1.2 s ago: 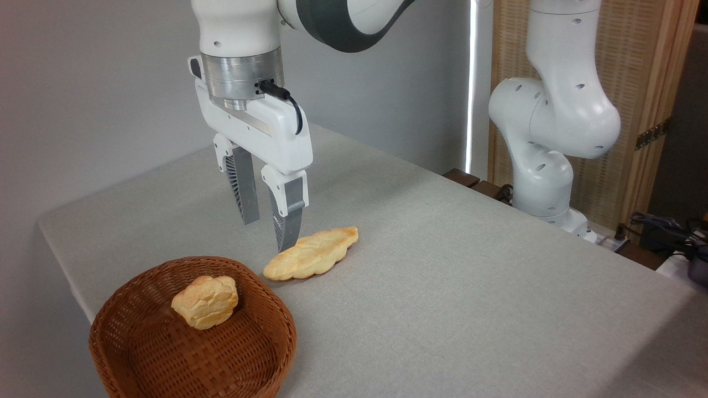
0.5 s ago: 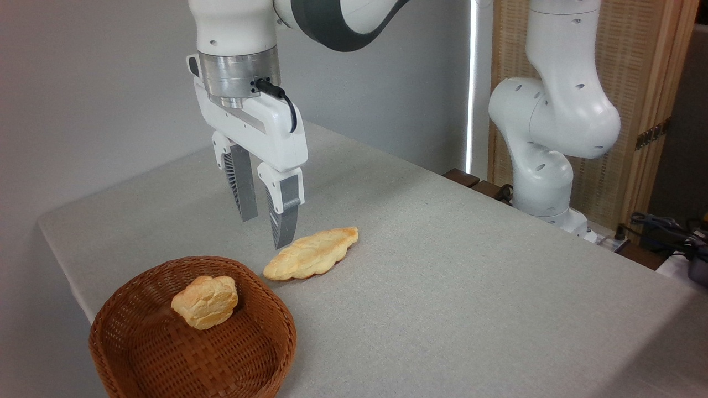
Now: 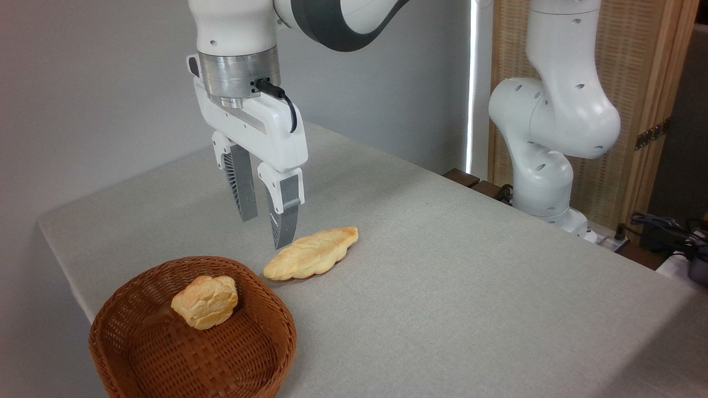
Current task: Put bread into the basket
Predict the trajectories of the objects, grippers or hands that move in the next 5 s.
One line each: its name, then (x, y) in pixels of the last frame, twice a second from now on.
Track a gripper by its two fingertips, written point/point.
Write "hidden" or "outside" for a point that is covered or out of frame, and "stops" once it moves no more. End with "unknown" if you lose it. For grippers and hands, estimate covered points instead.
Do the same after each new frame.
robot gripper: (249, 220)/(283, 247) (249, 220)/(283, 247) (250, 221)/(283, 249) (249, 221)/(282, 249) (249, 221)/(282, 249) (249, 221)/(282, 249) (249, 221)/(282, 249) (250, 221)/(281, 249) (251, 222)/(280, 249) (263, 229)/(289, 255) (292, 248)/(313, 271)

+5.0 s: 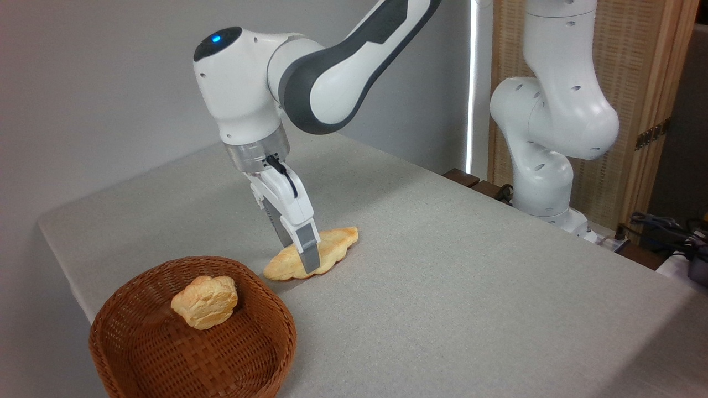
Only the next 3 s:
long leaf-shaped bread: (311, 253) (312, 254) (310, 253) (263, 239) (211, 252) (187, 301) (212, 338)
robot gripper: (292, 248)/(313, 271) (296, 250)/(316, 272) (298, 252)/(311, 266) (251, 232)/(266, 251) (198, 239)/(216, 264) (173, 268)/(196, 297) (195, 265)/(227, 296)

